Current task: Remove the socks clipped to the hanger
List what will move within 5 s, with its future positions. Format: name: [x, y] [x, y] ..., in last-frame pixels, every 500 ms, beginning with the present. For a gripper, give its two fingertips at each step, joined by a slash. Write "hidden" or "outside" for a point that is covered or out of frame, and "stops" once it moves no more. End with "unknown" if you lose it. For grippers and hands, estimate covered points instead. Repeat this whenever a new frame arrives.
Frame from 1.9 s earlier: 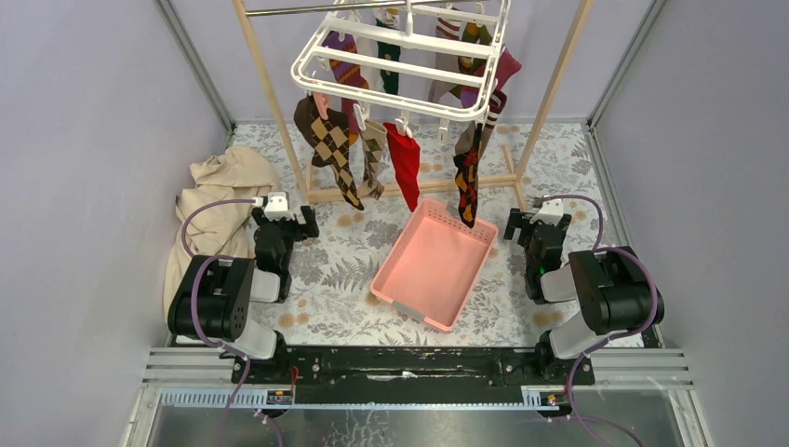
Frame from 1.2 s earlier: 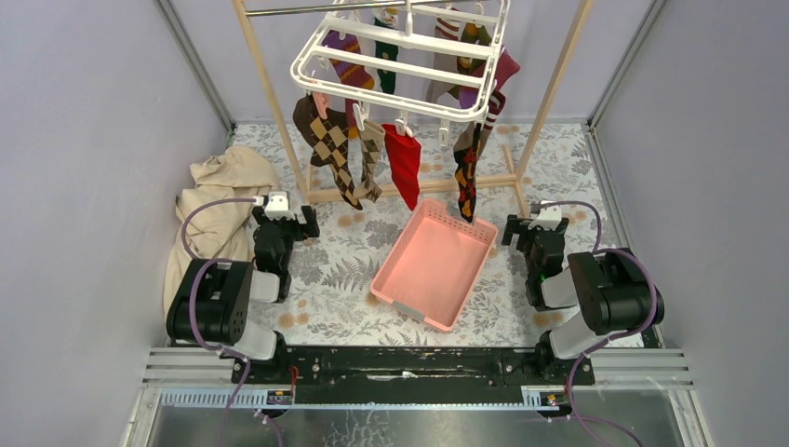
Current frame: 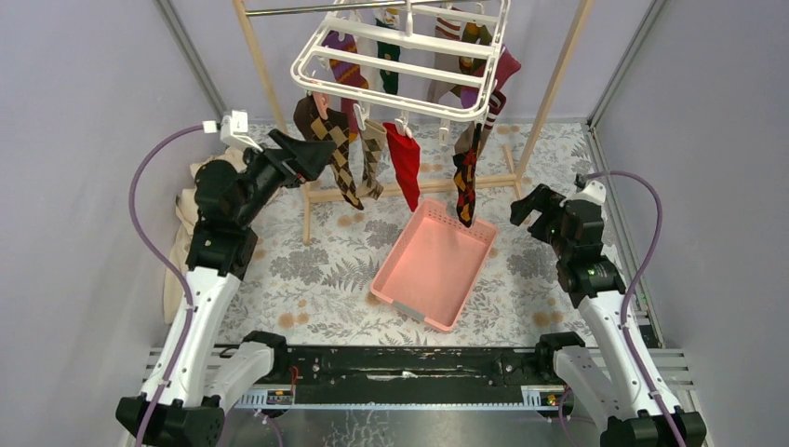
plain red sock: [404, 163] [403, 162] [402, 161] [402, 162] [403, 162] [403, 162] [403, 161] [404, 162] [402, 161] [398, 158] [386, 155]
robot's left gripper: [312, 148]/[334, 142] [344, 196]/[359, 184] [339, 201]/[357, 204] [355, 212]/[388, 213] [393, 227]/[425, 231] [414, 238]/[447, 244] [448, 224]/[482, 232] [469, 190]/[514, 198] [467, 169]/[516, 174] [436, 142]/[481, 140] [369, 121]/[411, 109]
robot's right gripper: [514, 204]/[544, 218] [495, 213]/[523, 224] [485, 206]/[510, 211] [466, 202]/[491, 200] [460, 195]/[484, 193] [467, 185]/[469, 185] [478, 191]/[478, 190] [483, 198]/[483, 198] [483, 198]/[484, 198] [484, 192]/[484, 192] [458, 197]/[459, 197]

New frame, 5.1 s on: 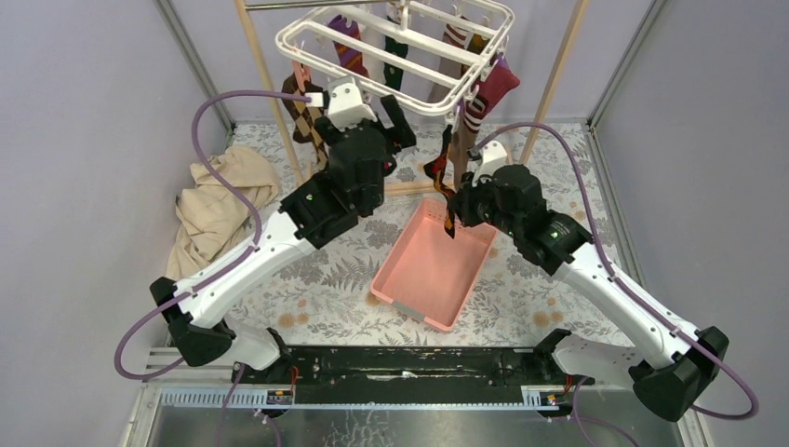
red and black argyle sock: [443, 177] [416, 188] [412, 190] [420, 191] [435, 188] [443, 188] [451, 184] [457, 176] [457, 171] stops
plain red sock: [382, 154] [350, 138] [371, 160] [380, 164] [370, 146] [380, 149] [391, 153] [397, 154] stops
robot's left gripper: [355, 122]/[395, 108] [334, 121]/[372, 107] [362, 134]/[400, 128] [391, 147]/[430, 146] [420, 127]/[463, 127] [434, 118]/[478, 119] [434, 118]/[478, 122] [406, 182]/[442, 197] [403, 224]/[436, 240] [398, 217]/[432, 231] [418, 225]/[449, 241]
robot's right gripper: [450, 200]/[451, 200] [424, 209]/[425, 209] [420, 212]/[421, 211] [422, 210]/[423, 210] [432, 208]/[433, 208] [438, 210]/[438, 210] [446, 215]/[446, 214] [444, 213]/[444, 213] [438, 205]/[439, 205] stops

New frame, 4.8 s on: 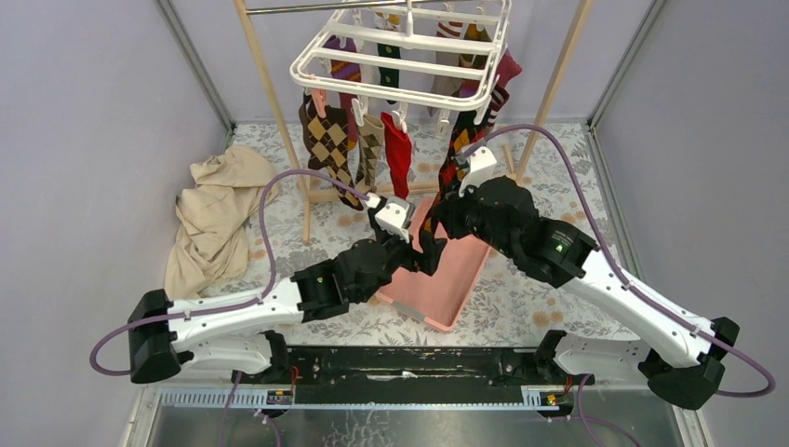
red and black argyle sock: [455, 169] [459, 164] [454, 159] [436, 154] [430, 158] [423, 170] [426, 172] [428, 174] stops
robot's left gripper: [412, 223]/[446, 239] [441, 225]/[442, 225] [426, 212]/[426, 212] [402, 198]/[402, 198] [397, 208]/[398, 208] [396, 225]/[396, 225] [410, 231]/[410, 231] [415, 234]/[415, 234] [416, 236]/[416, 237] stops
robot's right gripper: [435, 208]/[435, 208] [440, 211]/[440, 211] [445, 214]/[476, 204] [466, 183]/[502, 174] [467, 129]/[504, 124] [480, 130]/[499, 126] [472, 134]/[482, 123] [463, 128]/[471, 117] [442, 127]/[452, 115] [443, 123]/[453, 113] [445, 118]/[454, 108]

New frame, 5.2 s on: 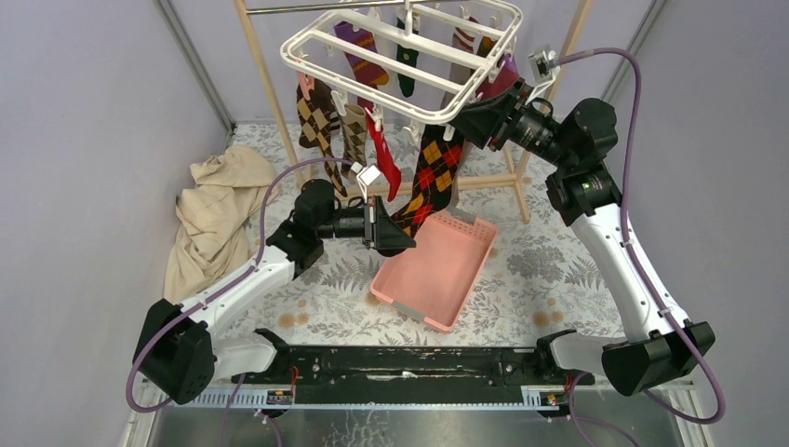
red and black argyle sock: [432, 179] [393, 245] [412, 232] [424, 259] [429, 266] [434, 272] [438, 278] [430, 269] [421, 258] [415, 252] [414, 253]
robot's left gripper: [416, 241]/[416, 241] [416, 242]/[416, 242] [424, 243]/[424, 243] [440, 261]/[442, 261] [423, 268]/[445, 271] [407, 257]/[433, 262] [402, 258]/[429, 263] [401, 259]/[428, 265] [401, 258]/[428, 265] stops
robot's right gripper: [447, 116]/[452, 110] [448, 114]/[449, 113] [443, 132]/[457, 120] [452, 187]/[472, 185] [468, 209]/[492, 211] [469, 214]/[492, 213] [469, 223]/[491, 220] [480, 227]/[484, 226] [478, 245]/[481, 245] [478, 270]/[491, 271] [471, 224]/[490, 226]

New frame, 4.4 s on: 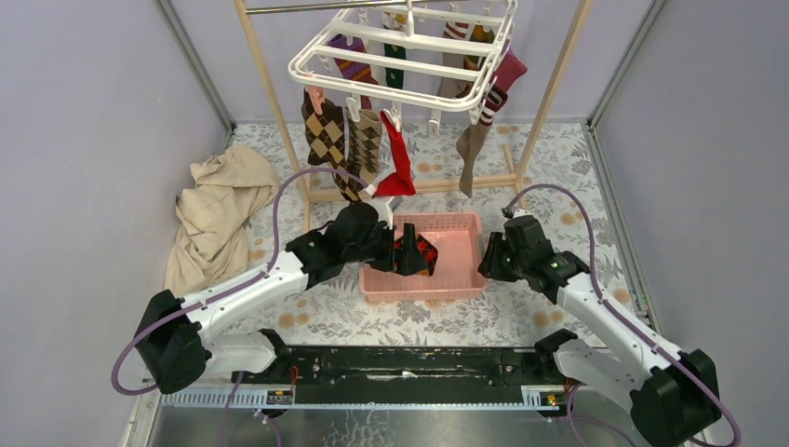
robot's left gripper: [400, 259]/[427, 265] [399, 257]/[426, 263] [385, 246]/[412, 253] [368, 246]/[395, 252] [362, 251]/[391, 255] [361, 253]/[389, 257] [361, 255]/[389, 259] [359, 255]/[387, 259] [358, 257]/[386, 260] [361, 250]/[390, 255] [371, 230]/[391, 238]
robot's right gripper: [479, 269]/[488, 270] [474, 231]/[493, 233] [449, 185]/[463, 183] [421, 201]/[435, 193] [394, 212]/[409, 200] [395, 192]/[411, 183] [401, 189]/[421, 179] [392, 197]/[416, 184] [393, 187]/[403, 181] [397, 193]/[397, 193] [400, 207]/[400, 207]

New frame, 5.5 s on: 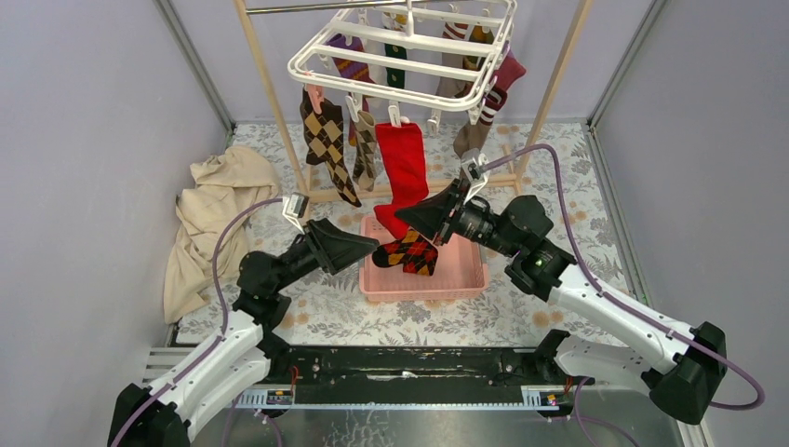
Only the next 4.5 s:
plain red sock: [402, 175] [395, 179] [391, 182] [388, 182] [380, 177] [376, 178] [375, 178] [375, 179] [375, 180] [382, 180]
robot's left gripper: [380, 241]/[376, 245] [381, 232]/[371, 241] [381, 223]/[373, 232] [380, 215]/[379, 217] [366, 193]/[366, 193] [363, 198]/[362, 197] stops
robot's right gripper: [396, 210]/[396, 210] [386, 212]/[386, 212] [382, 217]/[382, 217] [382, 219]/[382, 219] [387, 213]/[396, 202] [383, 156]/[390, 149] [390, 135]/[397, 131] [395, 127]/[405, 121] [388, 119]/[399, 112] [405, 113]/[426, 100]

